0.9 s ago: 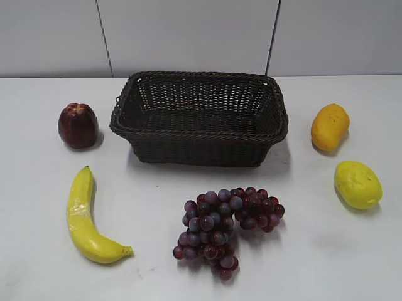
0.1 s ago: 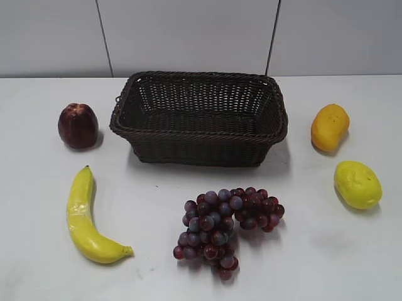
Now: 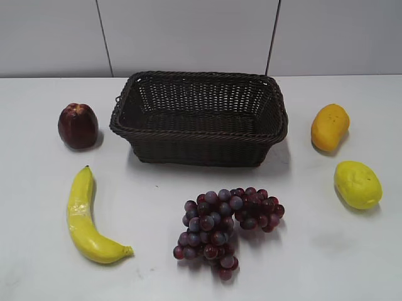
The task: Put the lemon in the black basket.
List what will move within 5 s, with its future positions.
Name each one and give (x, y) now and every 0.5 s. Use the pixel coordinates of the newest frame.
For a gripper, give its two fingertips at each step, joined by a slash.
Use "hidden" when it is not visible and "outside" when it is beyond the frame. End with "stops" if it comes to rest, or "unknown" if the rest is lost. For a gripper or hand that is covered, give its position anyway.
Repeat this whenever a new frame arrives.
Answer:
yellow lemon: (358, 184) (358, 184) (358, 185) (360, 187) (362, 189) (331, 111) (300, 57) (268, 79) (236, 100) (210, 118) (206, 116)
black robot gripper: outside outside outside outside (340, 198)/(383, 187) (310, 120)/(354, 111) (280, 66)/(324, 57) (251, 87)/(290, 80) (221, 109)/(257, 103) (212, 120)/(245, 114) (284, 87)/(318, 78)

